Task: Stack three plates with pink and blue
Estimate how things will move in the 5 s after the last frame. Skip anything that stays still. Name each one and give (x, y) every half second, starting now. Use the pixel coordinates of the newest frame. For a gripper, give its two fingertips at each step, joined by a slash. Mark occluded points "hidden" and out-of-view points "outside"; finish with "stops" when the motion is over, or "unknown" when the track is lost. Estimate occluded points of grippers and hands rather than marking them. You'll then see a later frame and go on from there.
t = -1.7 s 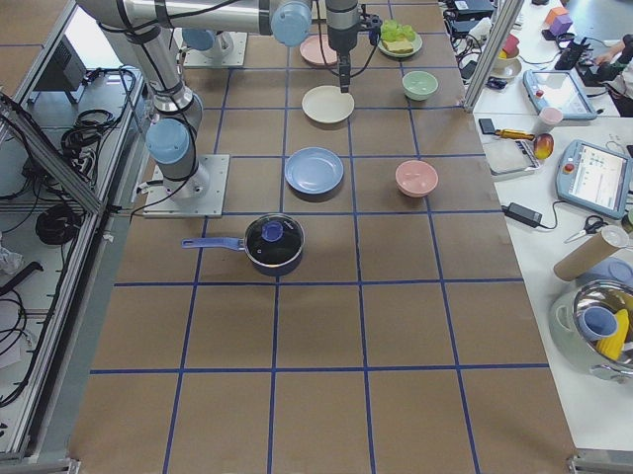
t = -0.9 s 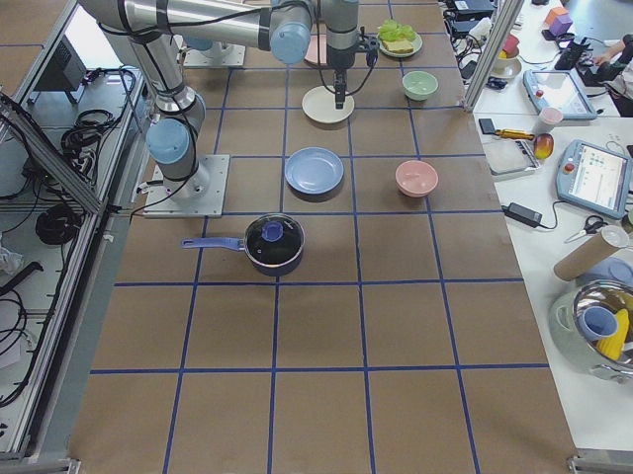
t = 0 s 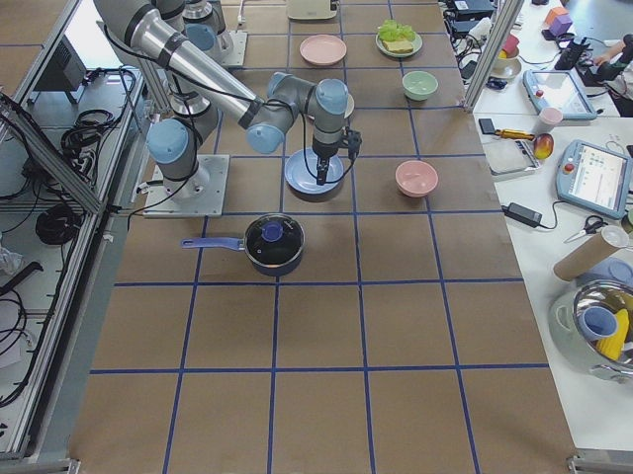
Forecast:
blue plate: (314, 170) (314, 170) (314, 170) (314, 170) (315, 170) (318, 170) (320, 171) (322, 171) (323, 171) (325, 169) (329, 164)
pink plate: (322, 49) (322, 49) (322, 49) (322, 49) (322, 49) (323, 49) (323, 49) (324, 49) (326, 49) (330, 48) (337, 48)
robot's left gripper: outside/(332, 9) (329, 15)/(330, 28) (323, 30)/(324, 40) (322, 40)/(323, 48) (323, 46)/(324, 54) (326, 52)/(327, 59) (327, 56)/(328, 63) (326, 60)/(326, 65) (326, 62)/(326, 64) (327, 59)/(328, 60) (335, 59)/(335, 60)
robot's right gripper: (323, 160)/(321, 183) (316, 176)/(315, 198) (314, 181)/(312, 202) (312, 189)/(312, 199) (314, 192)/(314, 193) (320, 191)/(320, 192) (321, 190)/(321, 191) (323, 190)/(322, 191) (323, 189)/(323, 190) (326, 187)/(325, 189) (330, 183)/(330, 184)

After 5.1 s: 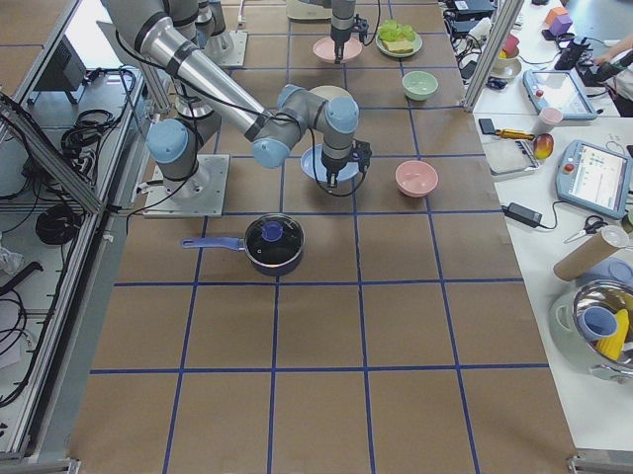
blue plate: (329, 163) (330, 162) (330, 161) (330, 161) (330, 161) (330, 161) (330, 161) (330, 161) (331, 158) (332, 145) (334, 132)
pink plate: (337, 48) (339, 60) (338, 71) (334, 81) (331, 90) (331, 94) (330, 97) (329, 100) stops
robot's left gripper: (336, 60)/(336, 61) (340, 67)/(340, 68) (342, 94)/(342, 95) (336, 106)/(336, 107) (331, 110)/(331, 111) (331, 113)/(331, 114) (331, 115)/(331, 116) (330, 114)/(330, 118) (330, 96)/(331, 115) (338, 69)/(339, 91) (355, 34)/(355, 53)
robot's right gripper: (330, 182)/(330, 184) (331, 180)/(331, 181) (332, 180)/(332, 181) (331, 180)/(331, 181) (331, 180)/(331, 181) (331, 180)/(330, 181) (331, 181)/(331, 182) (331, 181)/(331, 182) (330, 180)/(330, 181) (330, 171)/(330, 172) (330, 151)/(330, 152)

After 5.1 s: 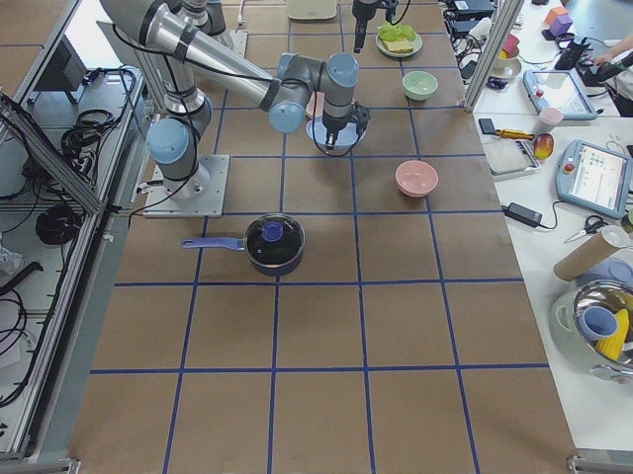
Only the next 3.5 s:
blue plate: (334, 130) (333, 117) (332, 103) stops
robot's left gripper: (356, 31)/(355, 50) (358, 13)/(355, 31) outside/(348, 15) outside/(342, 5) outside outside outside outside
robot's right gripper: (330, 148)/(330, 149) (328, 124)/(327, 124) (323, 110)/(323, 111) (322, 110)/(321, 111) (326, 104)/(322, 113) (347, 90)/(345, 107) (350, 76)/(351, 96) (346, 62)/(348, 83)

